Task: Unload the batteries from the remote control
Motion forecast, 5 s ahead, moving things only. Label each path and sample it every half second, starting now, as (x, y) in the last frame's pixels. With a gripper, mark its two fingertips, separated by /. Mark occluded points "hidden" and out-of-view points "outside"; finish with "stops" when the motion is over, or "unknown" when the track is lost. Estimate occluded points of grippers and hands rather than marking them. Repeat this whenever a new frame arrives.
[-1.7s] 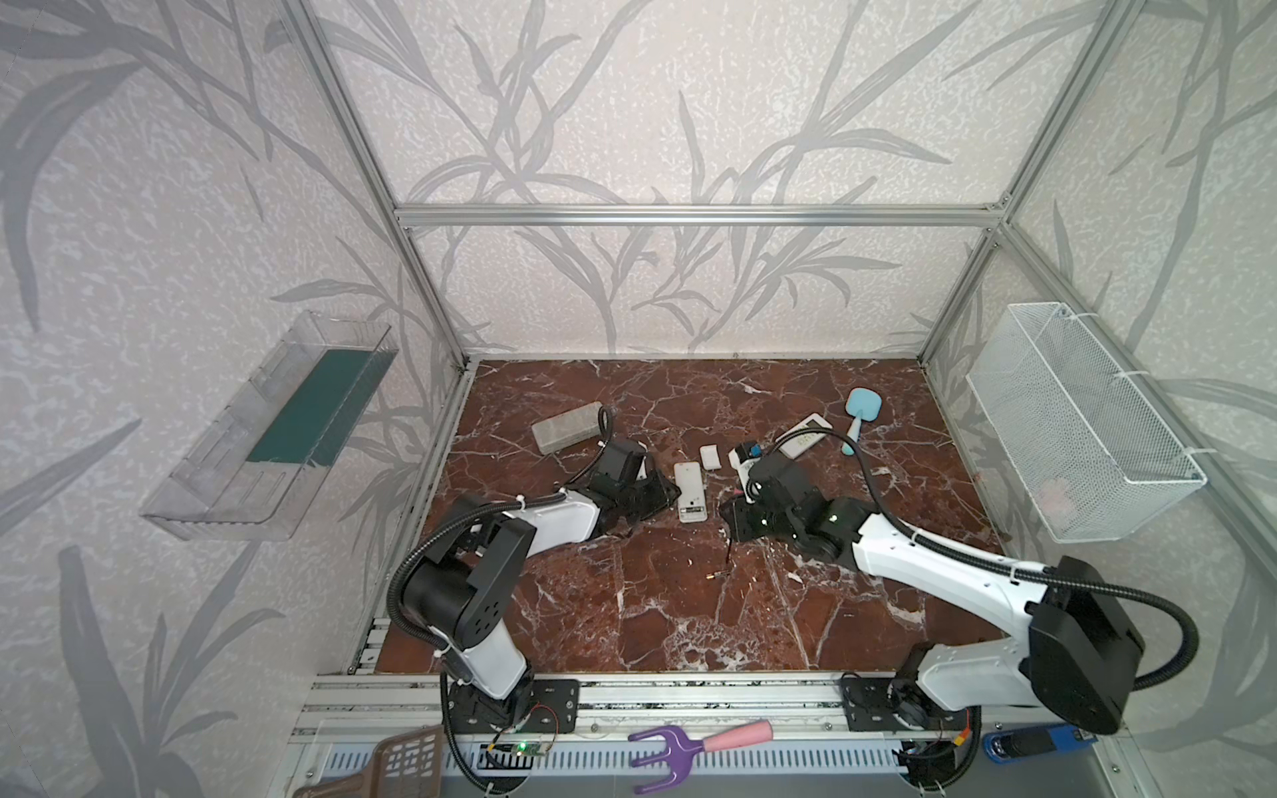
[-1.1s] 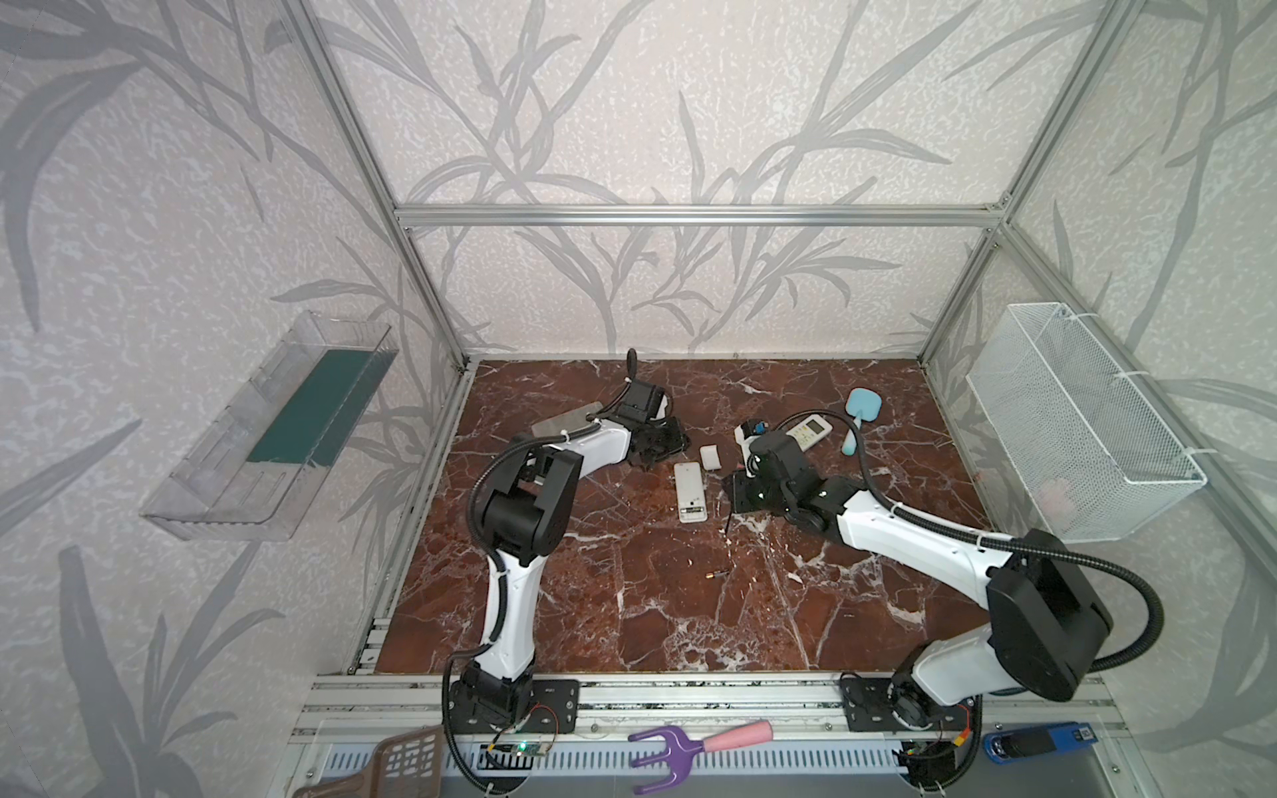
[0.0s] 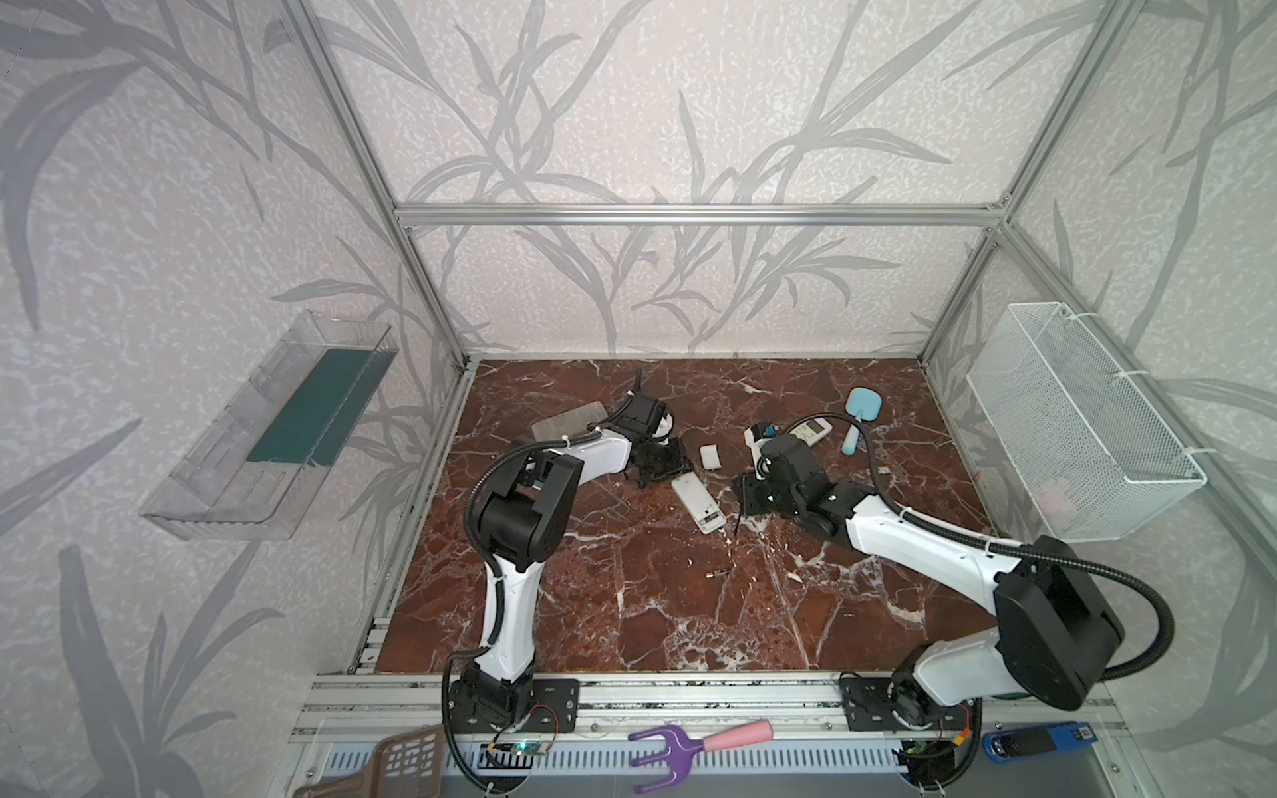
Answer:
red-handled screwdriver: (738, 521) (734, 513) (730, 506) (727, 501) (724, 497) (724, 497) (723, 505) (721, 511) (720, 509) (728, 490) (734, 472)
robot's left gripper: (689, 469)/(699, 466) (681, 485)/(691, 481) (671, 479)/(682, 475) (702, 523)/(710, 520) (707, 527)/(714, 524) (711, 528)/(717, 525) (716, 526)/(718, 525) (718, 529)/(720, 527) (719, 527)/(721, 526) (700, 512)/(702, 510) (689, 504)/(691, 502)
robot's right gripper: (733, 484)/(742, 483) (731, 476)/(740, 475) (725, 473)/(734, 471) (720, 466)/(729, 464) (723, 463)/(732, 462) (722, 462)/(731, 461) (727, 468)/(736, 468) (728, 475)/(738, 476) (723, 474)/(733, 474) (732, 456)/(742, 455) (730, 434)/(740, 432)

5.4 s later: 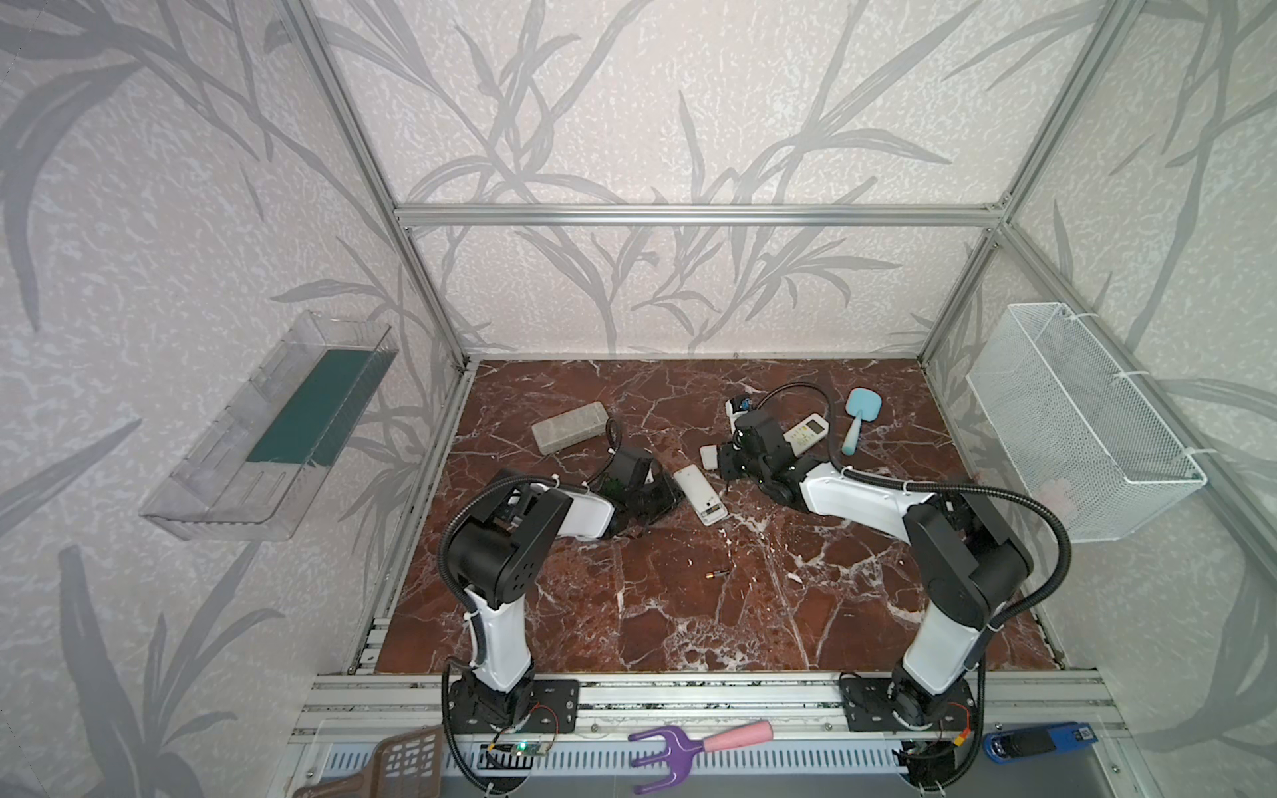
red-handled screwdriver: (724, 479) (712, 493) (706, 485) (699, 478) (697, 479) (696, 487) (693, 494) stops
robot's left gripper: (684, 495)/(686, 493) (683, 494)/(687, 491) (672, 499)/(678, 496) (676, 519)/(681, 516) (688, 522)/(692, 520) (688, 529)/(691, 528) (687, 533)/(689, 532) (687, 533)/(690, 531) (688, 530)/(691, 529) stops
robot's right gripper: (719, 449)/(728, 448) (704, 465)/(713, 463) (701, 463)/(709, 460) (680, 457)/(686, 451) (681, 456)/(685, 449) (683, 472)/(687, 465) (678, 481)/(681, 473) stops

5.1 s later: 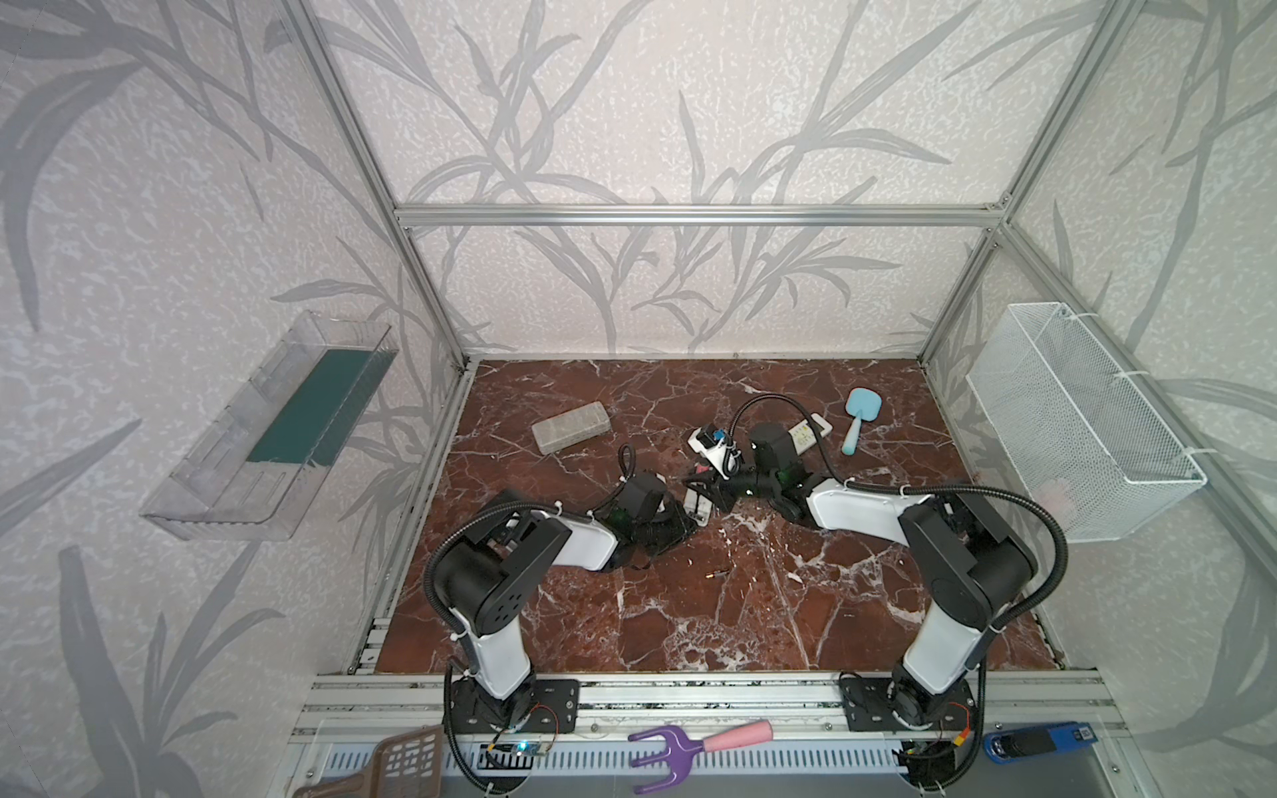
red-handled screwdriver: (696, 501) (698, 500) (699, 499) (701, 499) (708, 499) (738, 501) (792, 532) (804, 548) stops
robot's left gripper: (696, 525)/(699, 523) (692, 525)/(694, 523) (687, 524)/(689, 523) (687, 524)/(689, 523) (679, 523)/(683, 520) (667, 531)/(672, 527) (650, 520)/(657, 515) (646, 511)/(654, 506) (645, 507)/(653, 502) (664, 474)/(674, 470) (662, 479)/(671, 476)
robot's right gripper: (682, 483)/(686, 476) (683, 483)/(688, 477) (683, 484)/(688, 478) (685, 485)/(690, 480) (688, 481)/(693, 475) (722, 478)/(729, 474) (781, 515)/(790, 515) (792, 535)/(809, 536) (796, 464)/(824, 467) (787, 449)/(814, 461) (784, 432)/(814, 445)

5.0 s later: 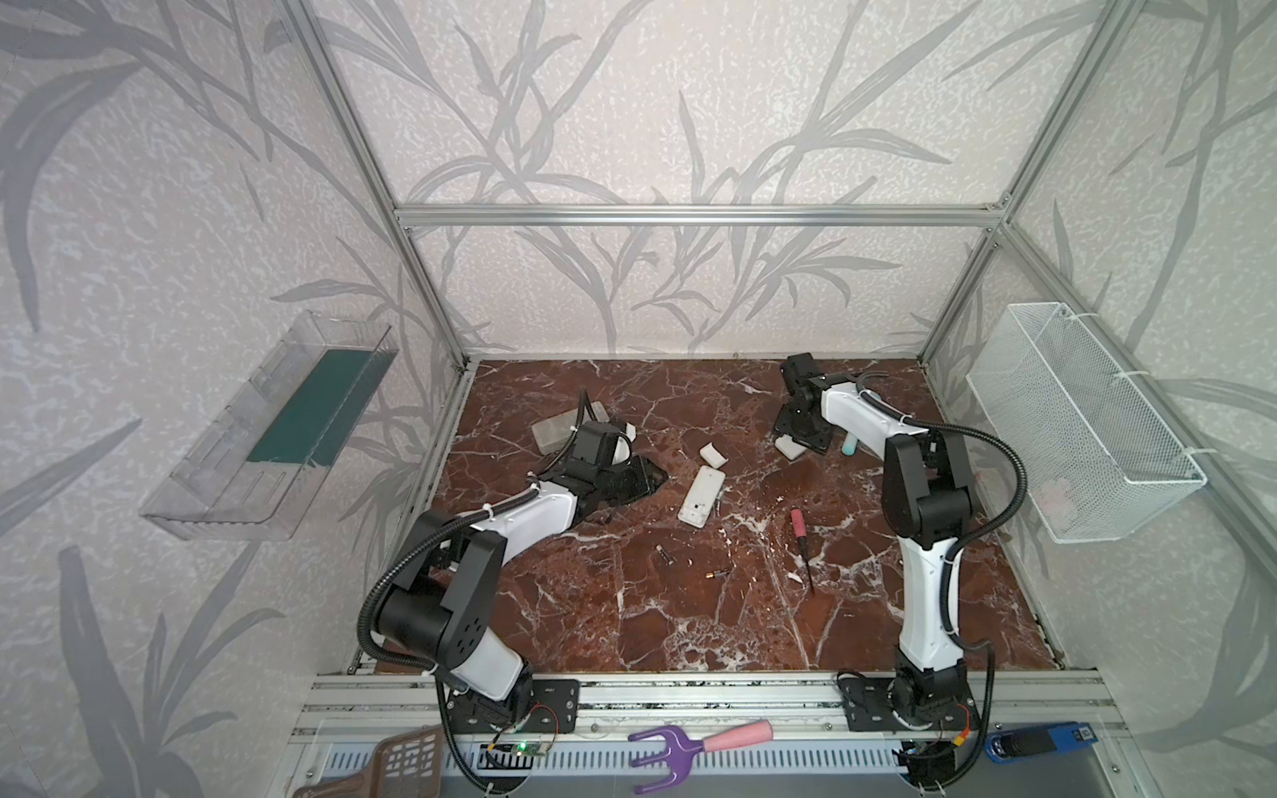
white remote control with display: (802, 435) (802, 435) (804, 437) (794, 446) (765, 455) (723, 453) (686, 451) (682, 451) (682, 448) (681, 440) (678, 435)
robot's left gripper: (662, 479)/(671, 476) (662, 477)/(671, 474) (660, 476)/(669, 472) (656, 484)/(663, 481) (637, 472)/(645, 470) (645, 440)/(661, 436) (671, 442)/(685, 438) (677, 442)/(680, 440) (673, 430)/(676, 429) (673, 423)/(675, 425) (672, 418)/(673, 419)
robot's right gripper: (784, 432)/(814, 445) (784, 432)/(814, 446) (788, 436)/(815, 449) (782, 448)/(806, 456) (750, 464)/(774, 466) (700, 467)/(723, 461) (677, 474)/(696, 463) (672, 476)/(691, 464) (698, 447)/(713, 440) (691, 446)/(698, 444) (690, 452)/(692, 451)

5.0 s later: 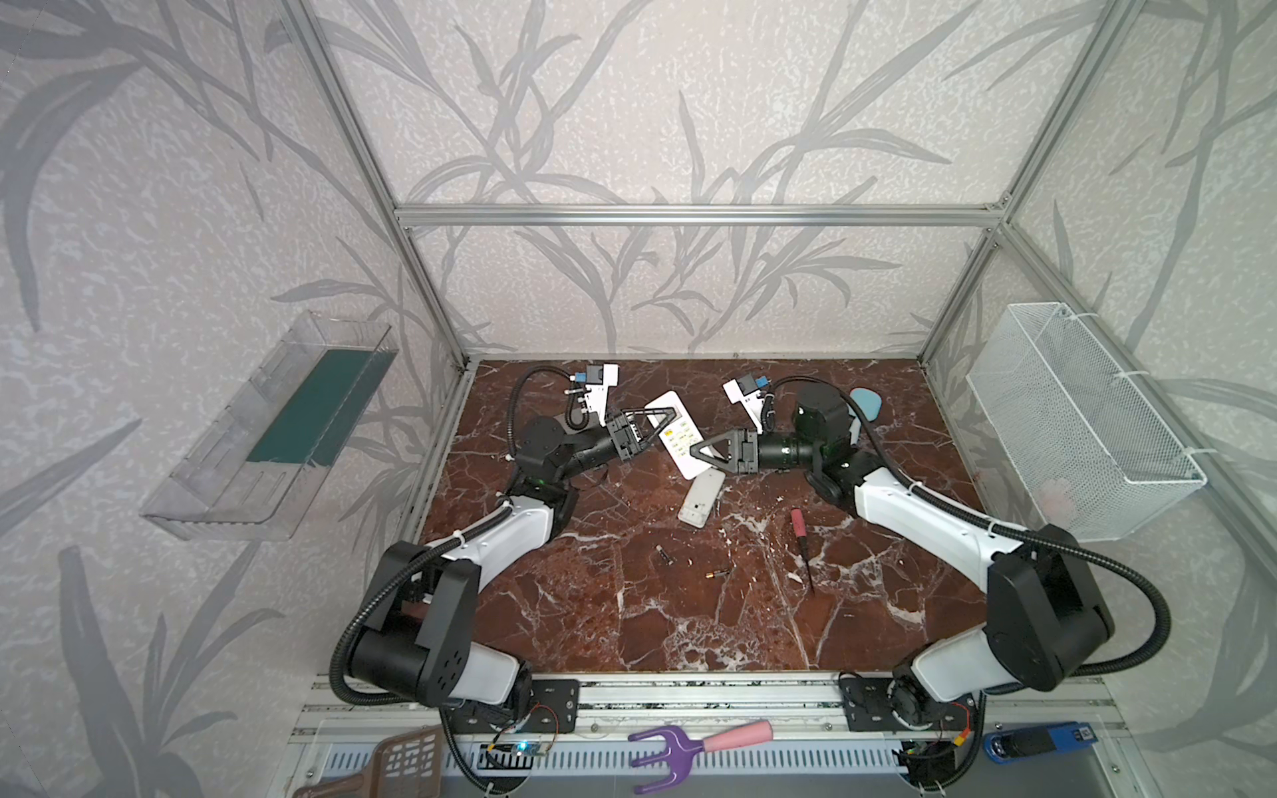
white remote control with display: (678, 435) (674, 438) (674, 449) (678, 451) (660, 477) (642, 488) (642, 488) (640, 472) (638, 456) (637, 442) (640, 438)
robot's left gripper: (673, 418)/(674, 419) (665, 419)/(672, 423) (621, 428)/(641, 426) (608, 455)/(624, 439) (620, 472)/(629, 450) (627, 481)/(632, 463) (635, 479)/(636, 473) (632, 467)/(634, 462) (614, 445)/(616, 442) (622, 428)/(623, 426) (624, 424)/(625, 423)
robot's right gripper: (690, 452)/(692, 451) (688, 452)/(690, 451) (686, 466)/(691, 461) (691, 468)/(697, 461) (679, 485)/(683, 476) (663, 496)/(666, 487) (661, 500)/(664, 491) (658, 496)/(677, 467) (676, 457)/(699, 450) (657, 455)/(672, 459) (661, 449)/(671, 453)

